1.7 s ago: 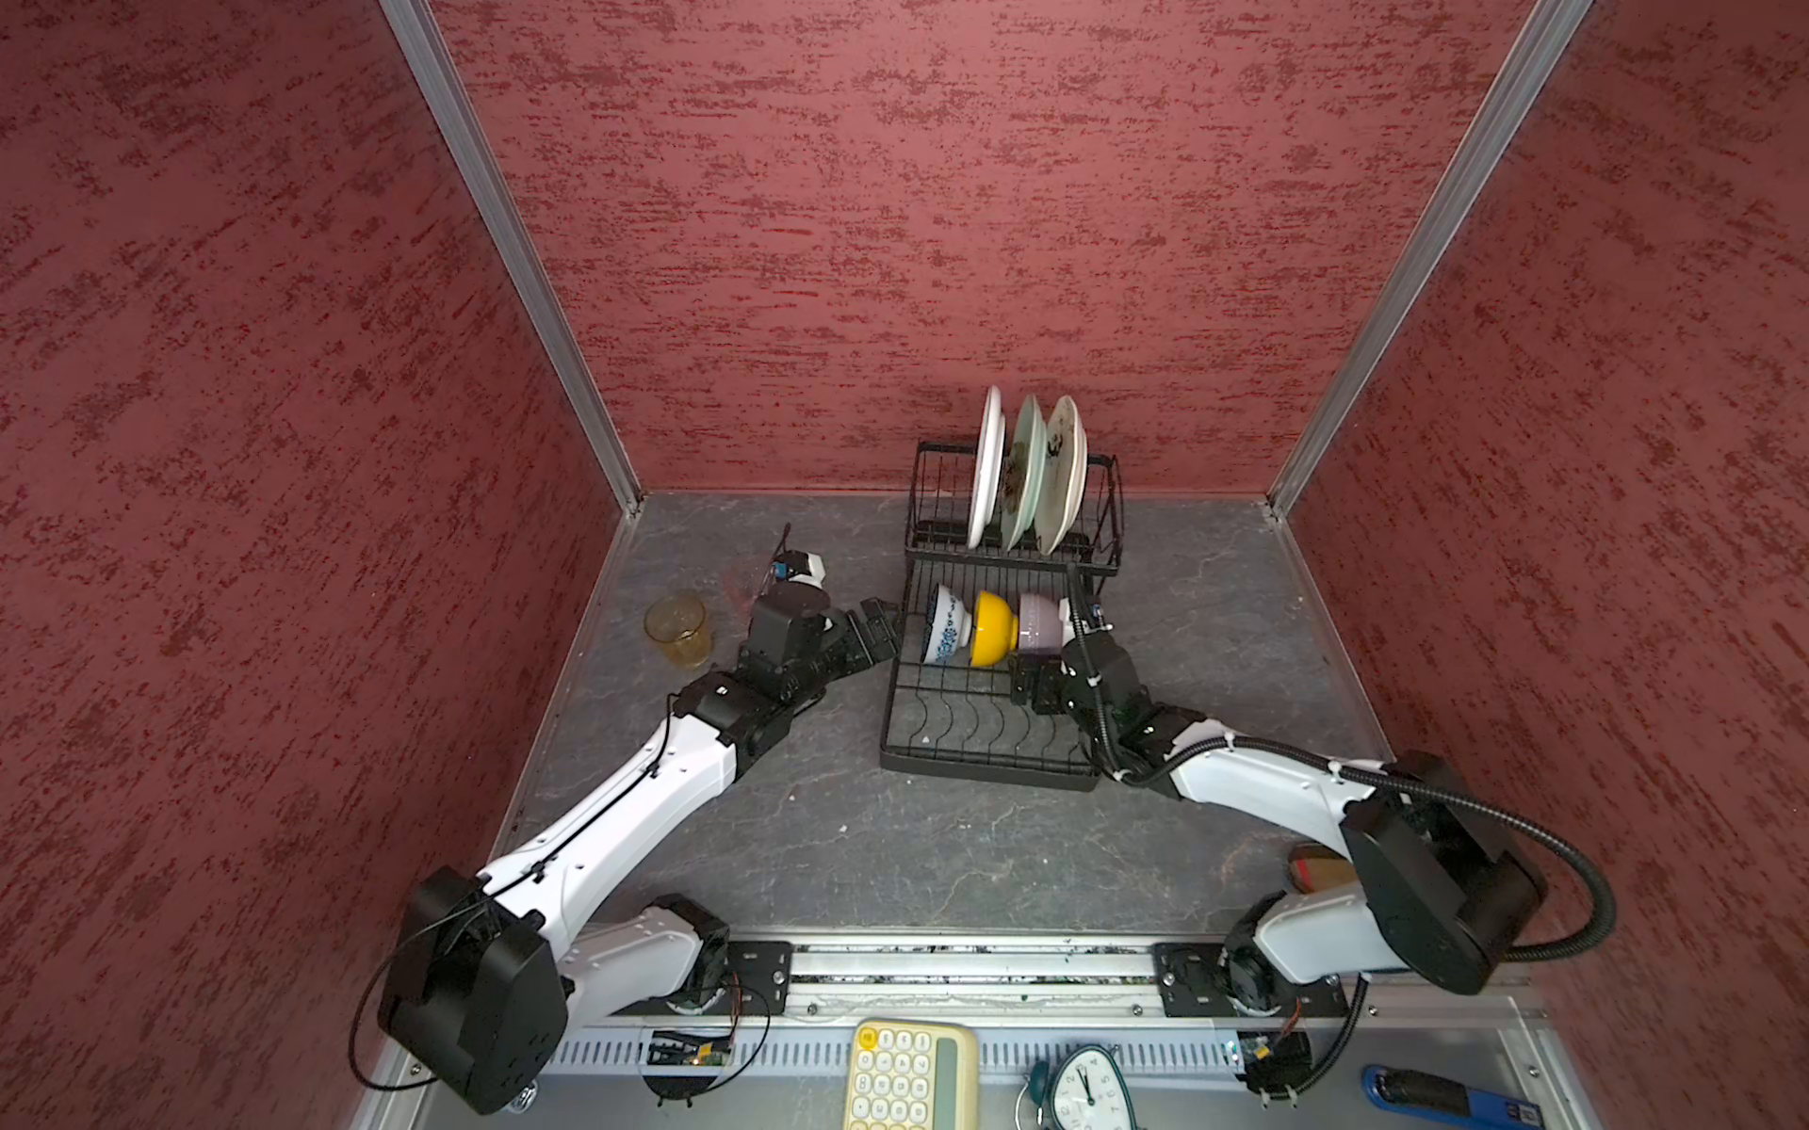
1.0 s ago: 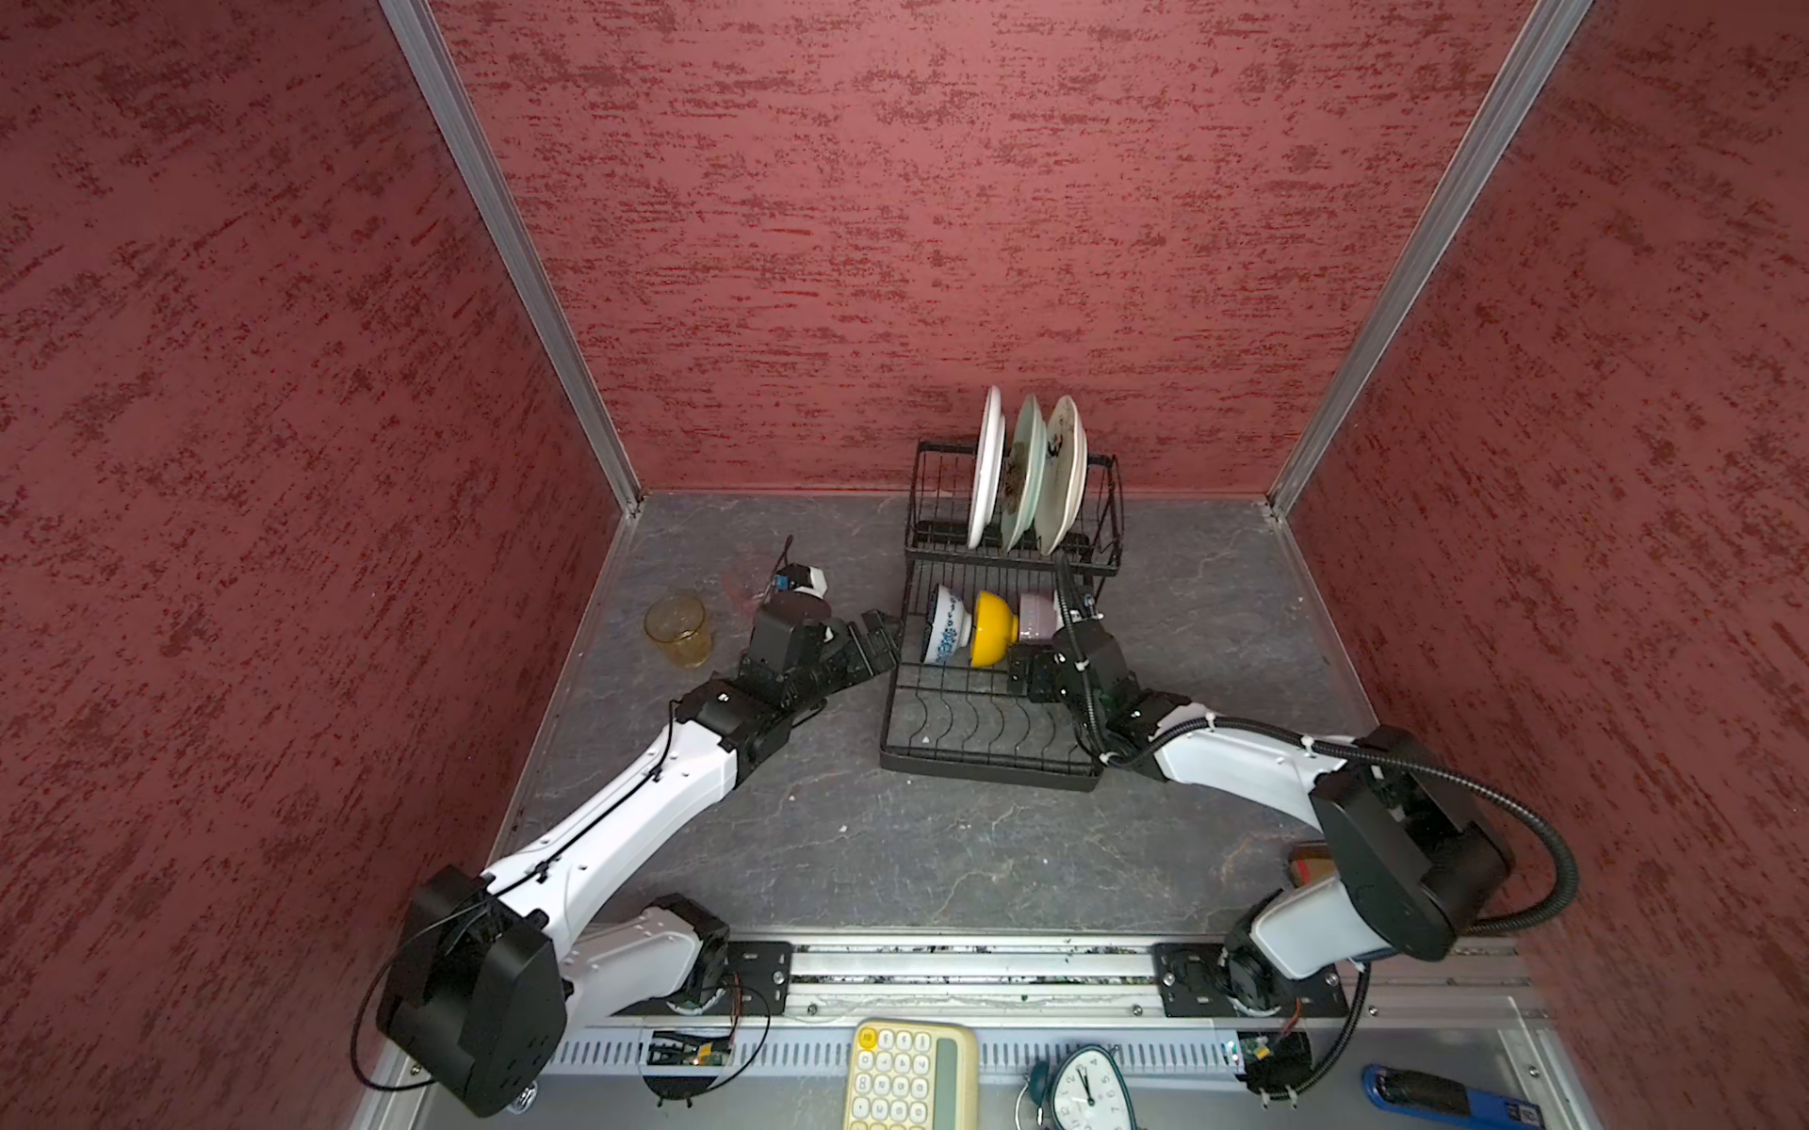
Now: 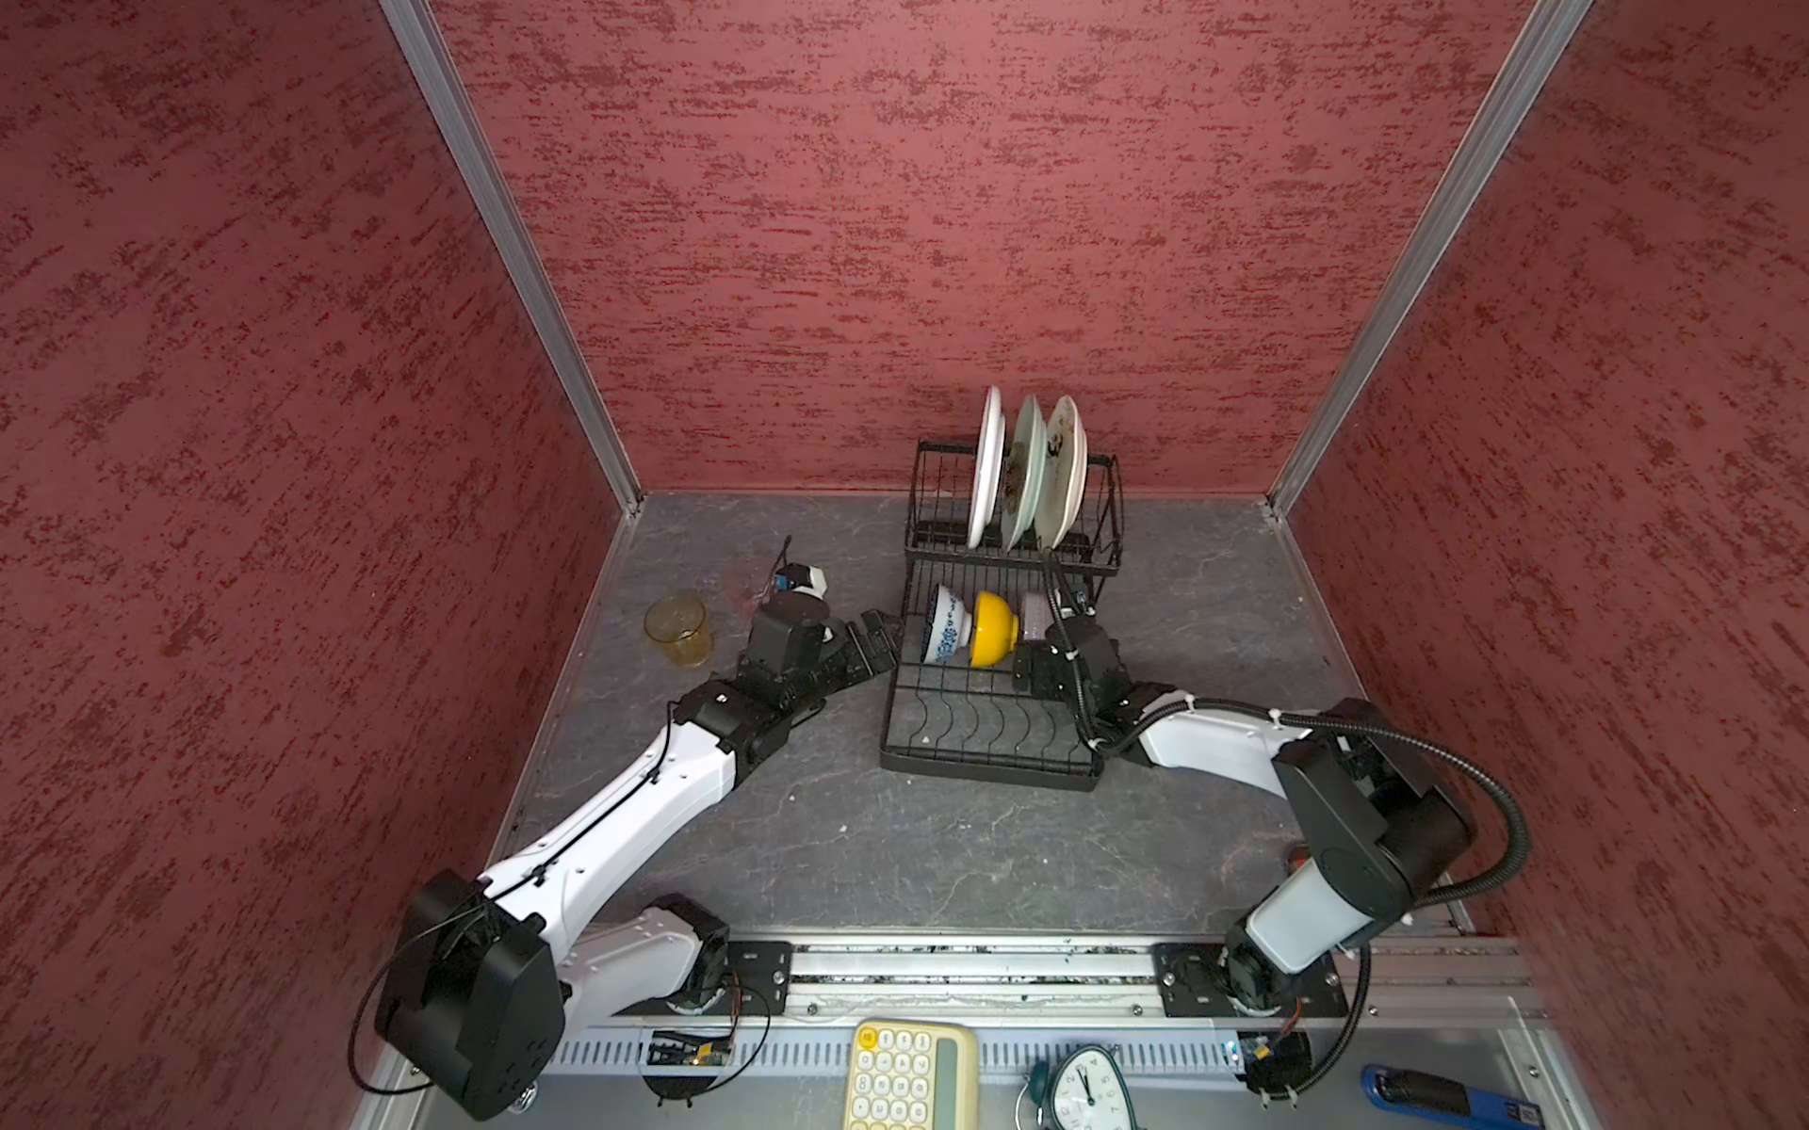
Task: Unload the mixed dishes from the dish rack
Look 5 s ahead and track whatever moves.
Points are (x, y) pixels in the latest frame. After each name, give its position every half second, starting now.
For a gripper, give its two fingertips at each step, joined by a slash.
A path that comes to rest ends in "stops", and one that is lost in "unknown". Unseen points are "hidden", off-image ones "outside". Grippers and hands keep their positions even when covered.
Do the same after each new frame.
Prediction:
robot's right gripper: (1022, 646)/(1084, 645) (1018, 645)/(1080, 643) (1018, 644)/(1075, 642) (1022, 644)/(1075, 642) (1025, 641)/(1076, 640) (1028, 636)/(1076, 633) (1031, 635)/(1077, 630) (1038, 631)/(1081, 627) (1042, 625)/(1084, 622) (1049, 622)/(1090, 622) (1054, 635)/(1095, 638)

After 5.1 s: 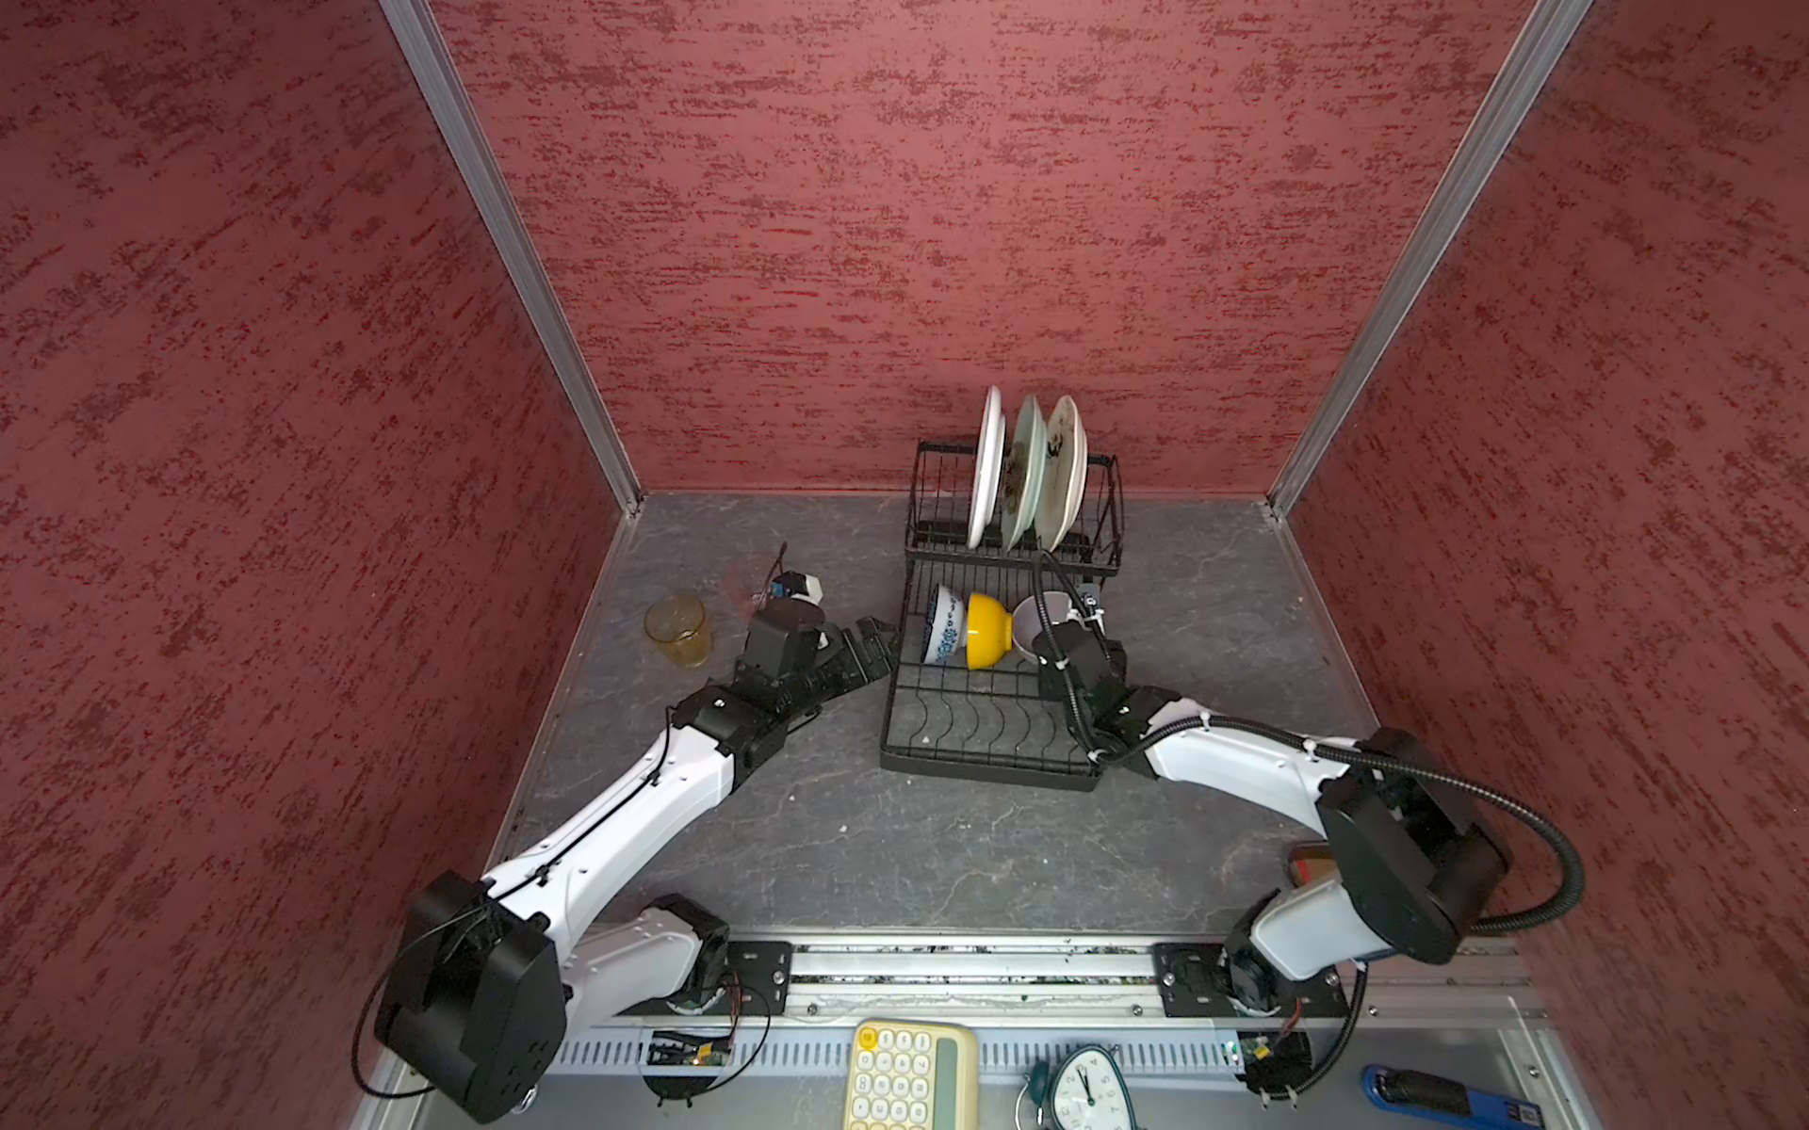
robot's right gripper: (1055, 641)/(1096, 643) (1040, 635)/(1092, 648) (1037, 646)/(1074, 668) (1050, 651)/(1073, 669) (1062, 654)/(1071, 663) (1064, 655)/(1078, 672) (1070, 649)/(1082, 667) (1061, 649)/(1069, 663) stops

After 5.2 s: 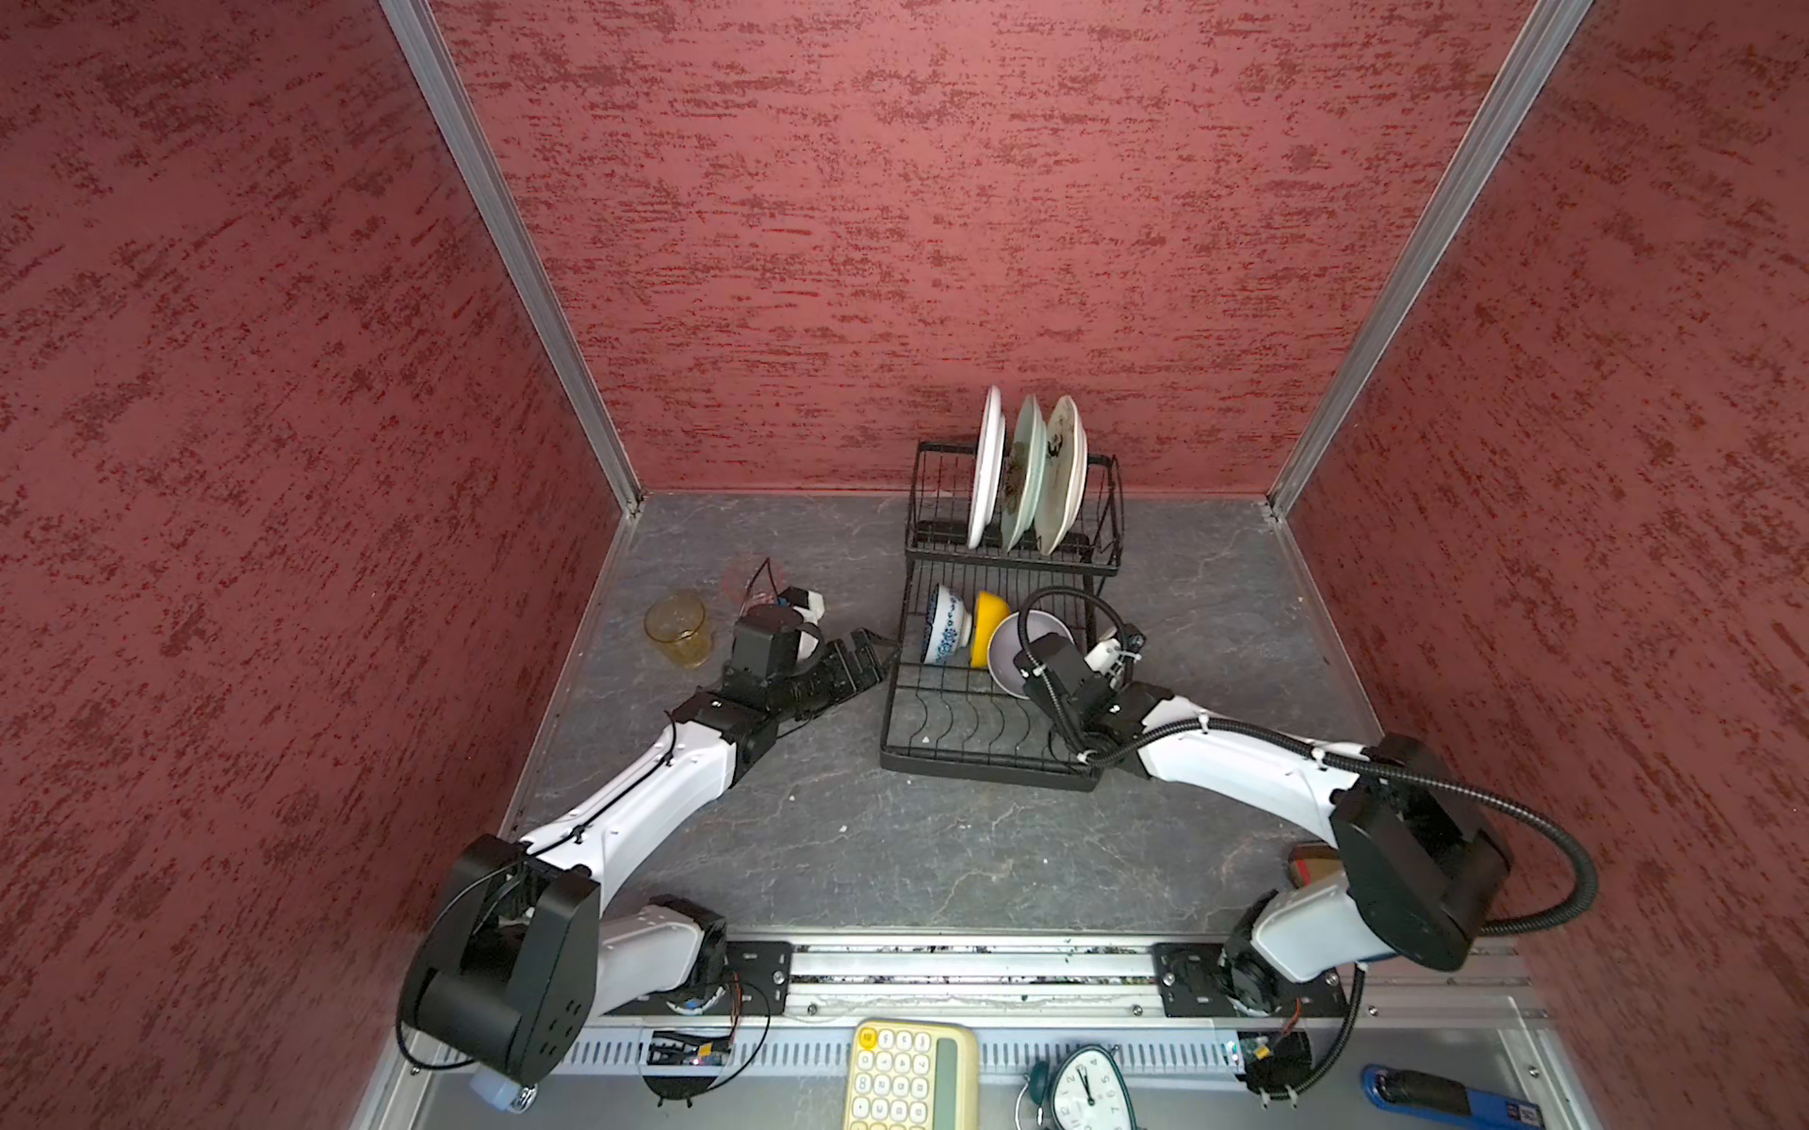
lilac bowl: (1029, 653) (1017, 663) (1006, 673) (1000, 679) (991, 684) (968, 683) (905, 671) (799, 667) (773, 676) (765, 667) (761, 666)
robot's left gripper: (850, 675)/(898, 649) (890, 674)/(941, 657) (922, 670)/(983, 665) (949, 667)/(978, 668) (949, 671)/(965, 672) (938, 683)/(945, 683) (852, 660)/(859, 659) (741, 684)/(747, 681) (729, 703)/(735, 700) (714, 690)/(751, 672) (701, 697)/(765, 662)
robot's right gripper: (1057, 677)/(1060, 680) (1041, 685)/(1045, 687) (1036, 682)/(1040, 683) (1031, 686)/(1035, 687) (1023, 684)/(1027, 685) (1004, 676)/(1038, 687) (1011, 681)/(1061, 698) (1008, 686)/(1065, 701) (991, 697)/(1050, 708) (988, 694)/(1046, 706) (979, 684)/(1039, 698)

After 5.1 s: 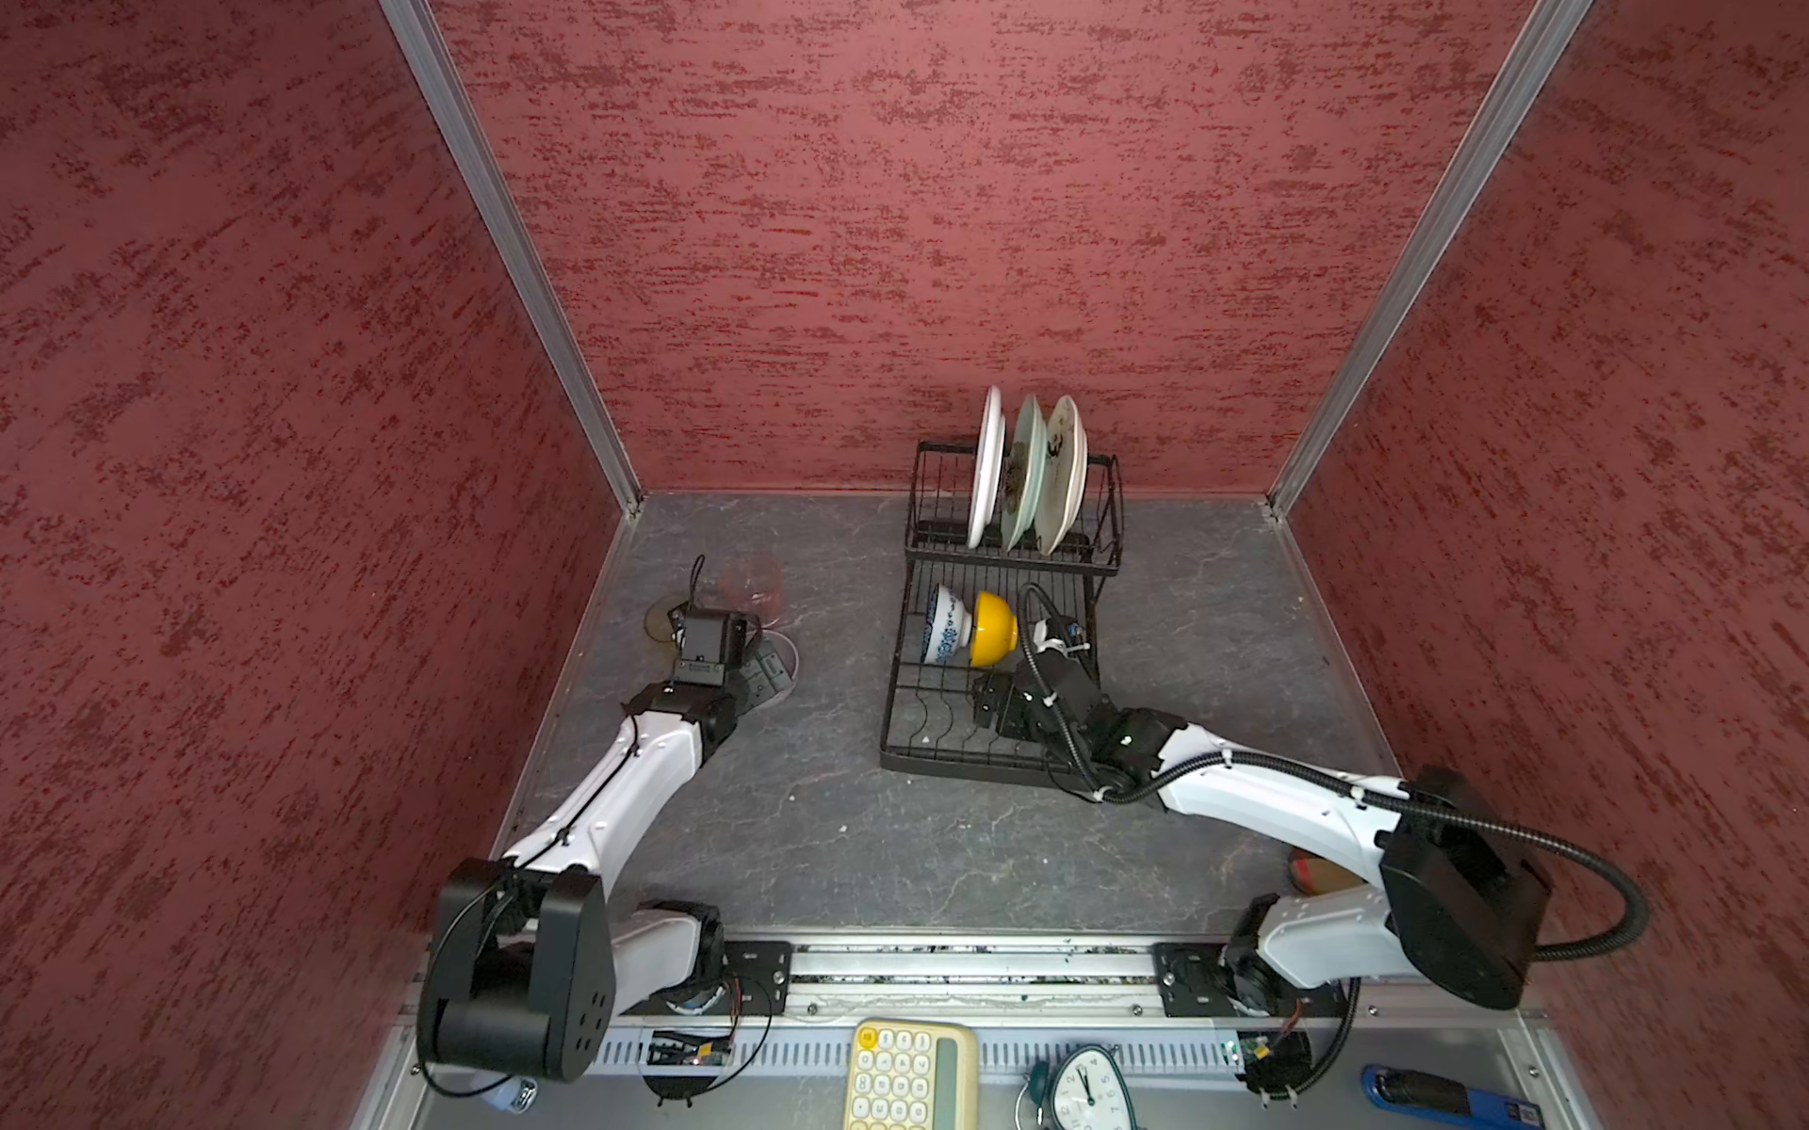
robot's left gripper: (708, 699)/(772, 664) (783, 663)/(850, 645) (830, 682)/(896, 674) stops
robot's right gripper: (978, 684)/(1039, 697) (977, 677)/(1039, 688) (971, 689)/(1030, 692) (964, 680)/(1025, 679) (979, 663)/(1038, 660) (964, 640)/(1017, 632) (976, 634)/(1026, 633) stops

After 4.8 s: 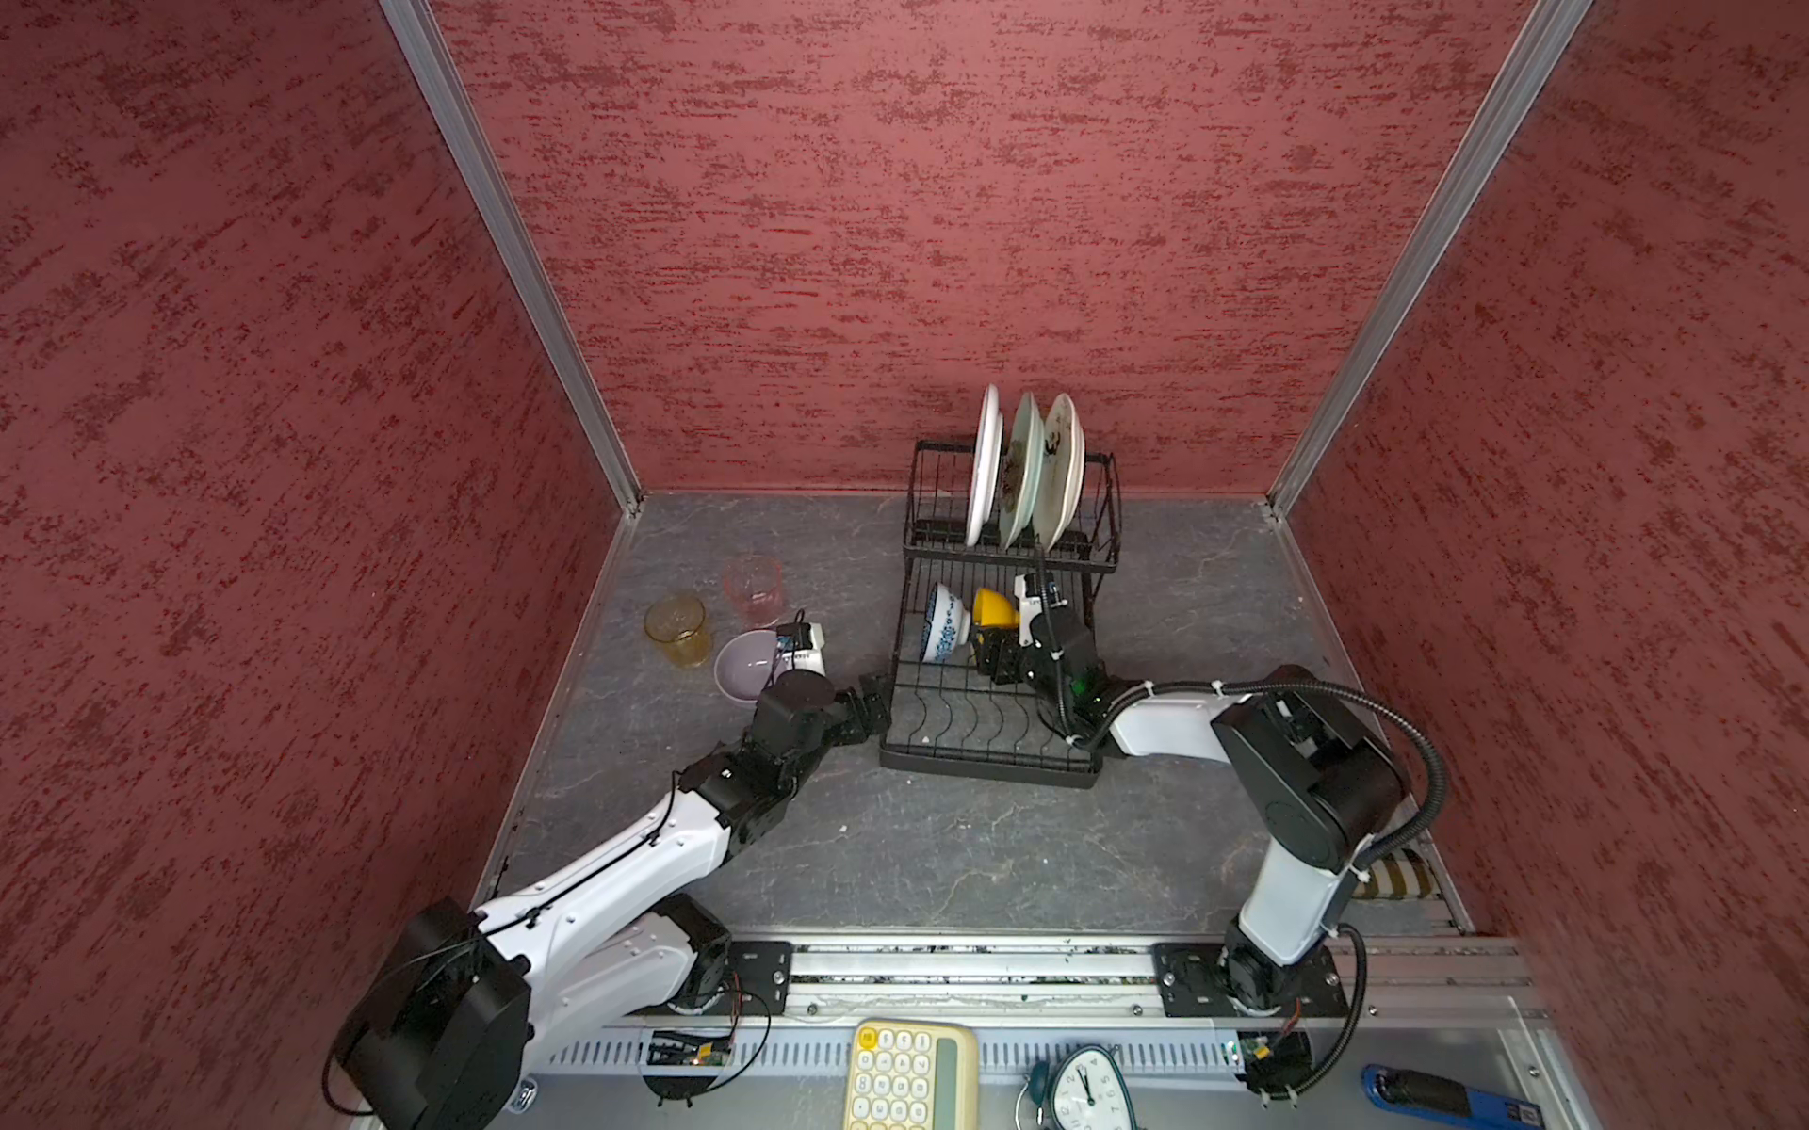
yellow bowl: (995, 624) (995, 624) (1003, 624) (1014, 625) (1026, 627) (1026, 639) (1023, 652) (1009, 662) stops
robot's left gripper: (820, 685)/(886, 676) (821, 686)/(887, 677) (821, 687)/(887, 678) (822, 687)/(887, 679) (822, 688)/(888, 679) (827, 688)/(893, 682) (860, 678)/(922, 669) (894, 681)/(956, 674) (919, 688)/(981, 684) (938, 696)/(999, 692) (951, 687)/(992, 683)
robot's right gripper: (976, 629)/(1016, 627) (981, 625)/(1020, 622) (987, 627)/(1027, 624) (998, 632)/(1038, 630) (1015, 631)/(1053, 633) (1021, 638)/(1057, 640) (1020, 652)/(1052, 654) (1012, 666)/(1038, 667) stops

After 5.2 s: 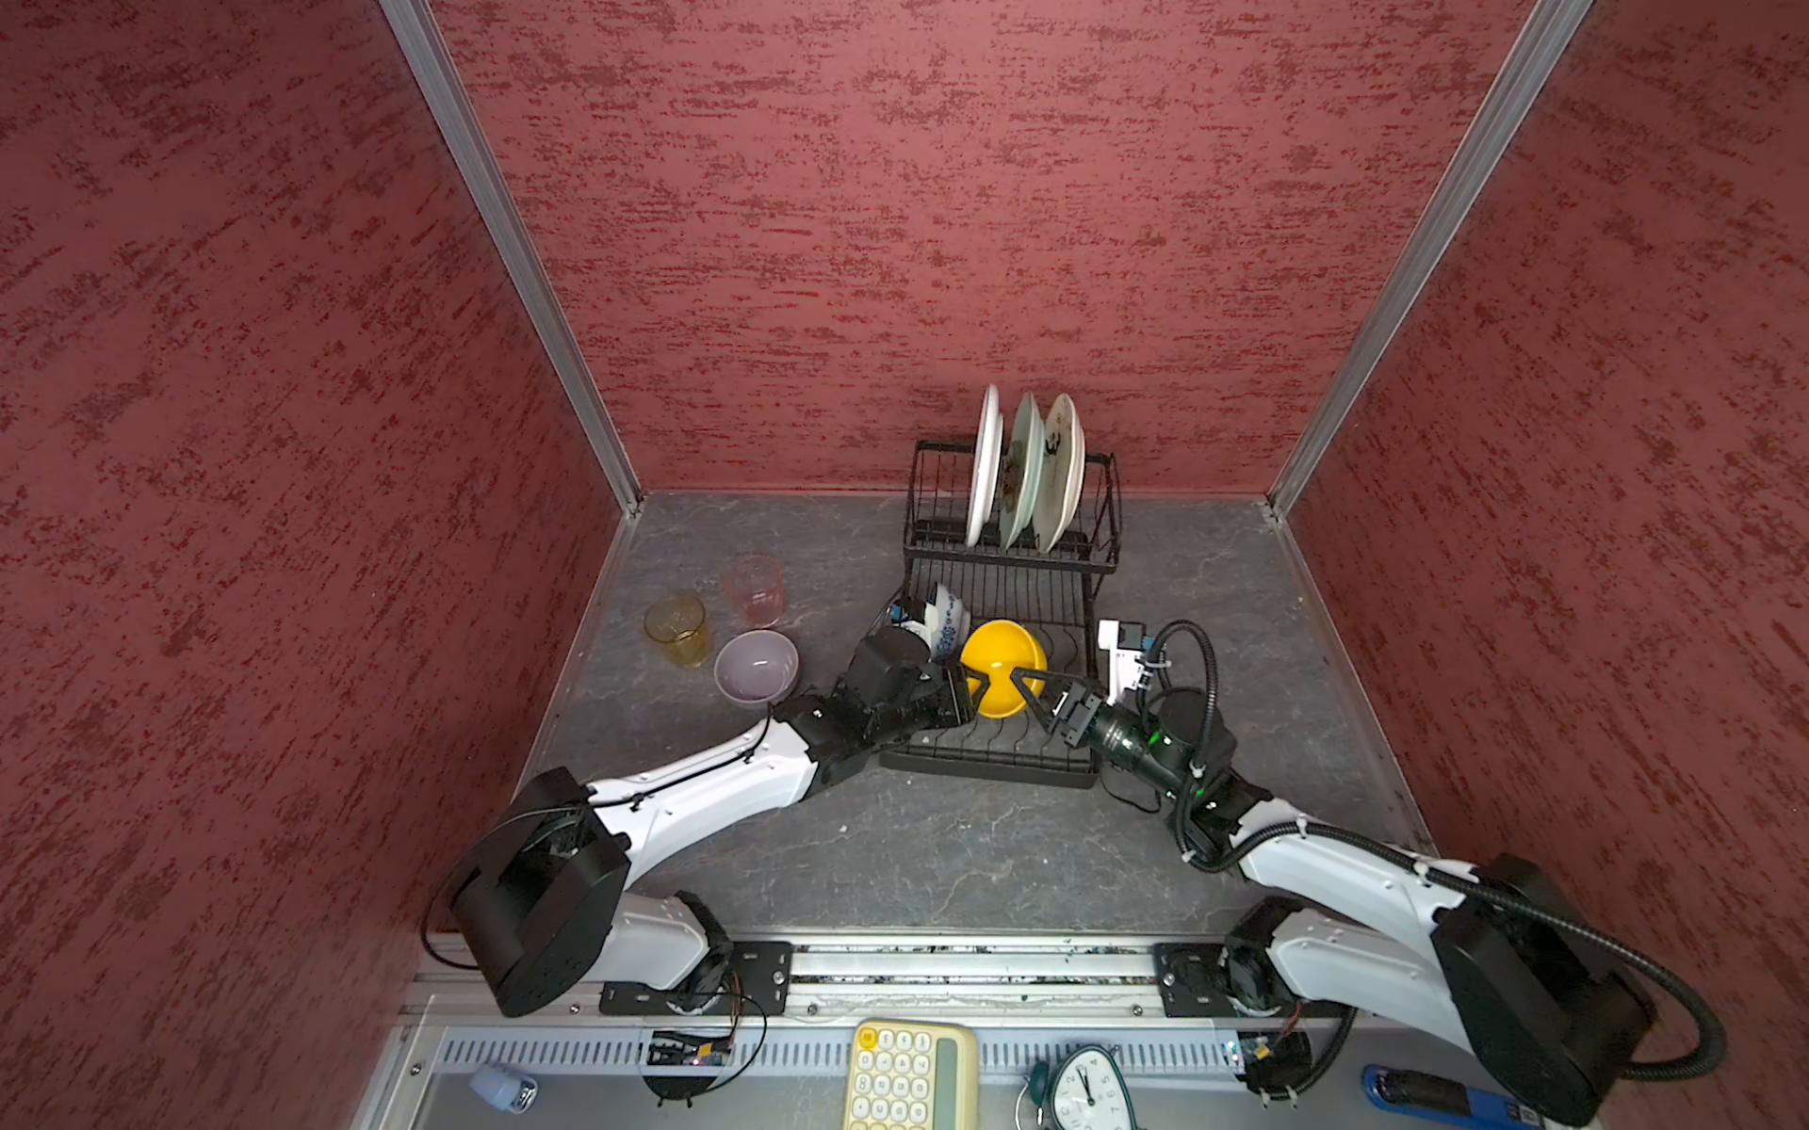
yellow bowl: (1003, 667) (989, 675) (991, 680) (991, 684) (979, 685) (919, 673) (788, 658) (758, 663) stops
robot's left gripper: (958, 684)/(988, 681) (958, 682)/(973, 681) (962, 680)/(967, 679) (961, 685)/(966, 684) (952, 685)/(957, 684) (889, 671)/(894, 670) (746, 676)/(750, 673) (719, 691)/(724, 688) stops

